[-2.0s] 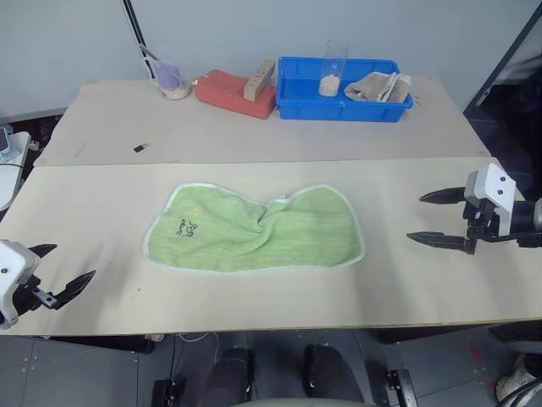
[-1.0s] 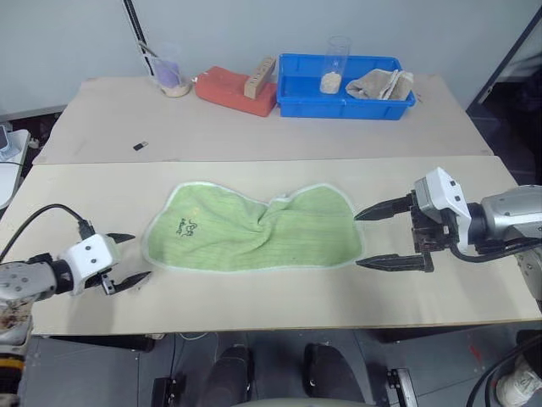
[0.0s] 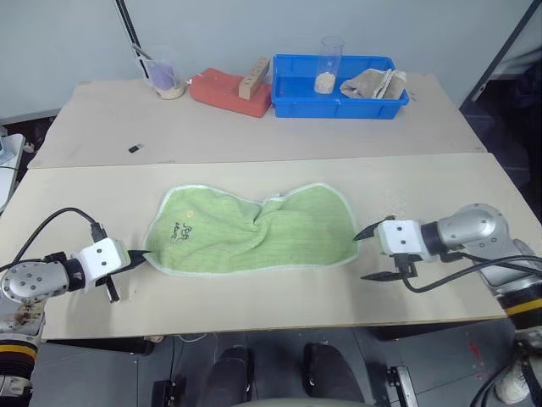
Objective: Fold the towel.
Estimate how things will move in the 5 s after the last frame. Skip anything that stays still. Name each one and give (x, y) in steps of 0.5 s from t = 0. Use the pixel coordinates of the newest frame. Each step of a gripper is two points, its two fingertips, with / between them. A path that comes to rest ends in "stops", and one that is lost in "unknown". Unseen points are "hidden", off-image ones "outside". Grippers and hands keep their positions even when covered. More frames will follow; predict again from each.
green towel: (255, 231) (258, 219) (263, 205) (269, 194) (272, 228) (275, 232) (274, 220) stops
left gripper: (152, 251)/(147, 258) (154, 217)/(151, 222) (155, 172)/(157, 177) (155, 177)/(158, 182) (157, 262)/(160, 267) (159, 251)/(162, 255) (165, 205)/(167, 208) (177, 202)/(179, 210) (201, 201)/(204, 225) (226, 200)/(230, 240) (246, 206)/(248, 250)
right gripper: (352, 240)/(360, 277) (359, 206)/(362, 229) (372, 164)/(371, 171) (389, 160)/(388, 164) (396, 240)/(394, 244) (399, 240)/(396, 244) (387, 197)/(385, 200) (390, 194)/(385, 197) (404, 203)/(388, 207) (418, 212)/(391, 217) (391, 227)/(377, 224)

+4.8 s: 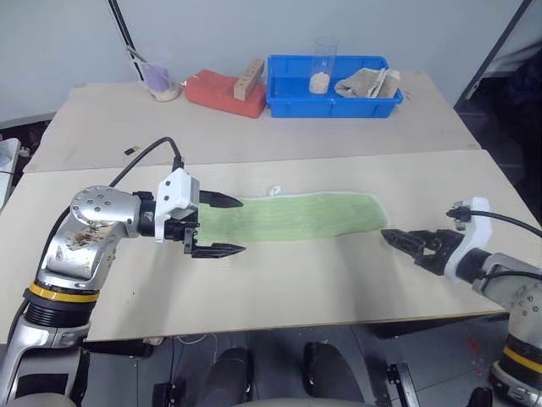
green towel: (276, 217) (276, 217) (276, 217) (269, 218) (263, 219) (258, 218) (255, 217) (254, 217) (254, 217) (258, 216) (275, 211)
left gripper: (244, 204)/(246, 248) (250, 208)/(252, 252) (248, 212)/(250, 255) (238, 207)/(242, 250) (227, 202)/(235, 244) (222, 199)/(234, 240) (220, 195)/(235, 235) (188, 210)/(213, 228) (170, 225)/(192, 221) (199, 216)/(205, 214) (254, 200)/(259, 200)
right gripper: (401, 233)/(380, 231) (375, 218)/(373, 213) (370, 220)/(368, 215) (343, 223)/(341, 222) (317, 226)/(314, 228) (294, 219)/(287, 229) (283, 211)/(271, 230) (287, 201)/(275, 228) (298, 190)/(290, 221) (309, 181)/(304, 214) (337, 189)/(329, 222)

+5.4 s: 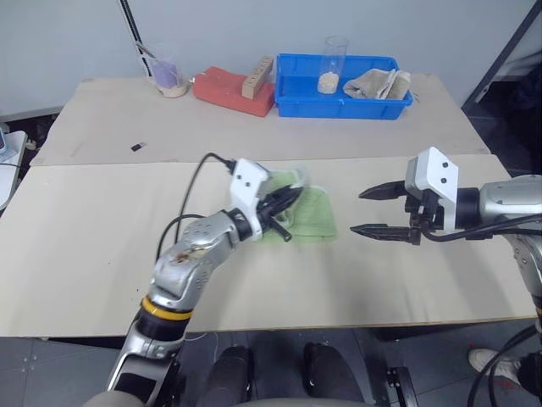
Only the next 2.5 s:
green towel: (290, 208) (293, 210) (294, 212) (302, 207) (321, 194) (341, 181)
left gripper: (298, 187)/(303, 188) (284, 194)/(291, 211) (243, 195)/(253, 228) (225, 196)/(237, 237) (227, 193)/(239, 236) (228, 191)/(240, 234)
right gripper: (358, 196)/(350, 228) (350, 194)/(337, 221) (330, 187)/(313, 207) (328, 187)/(311, 200) (346, 183)/(334, 187) (363, 178)/(357, 174)

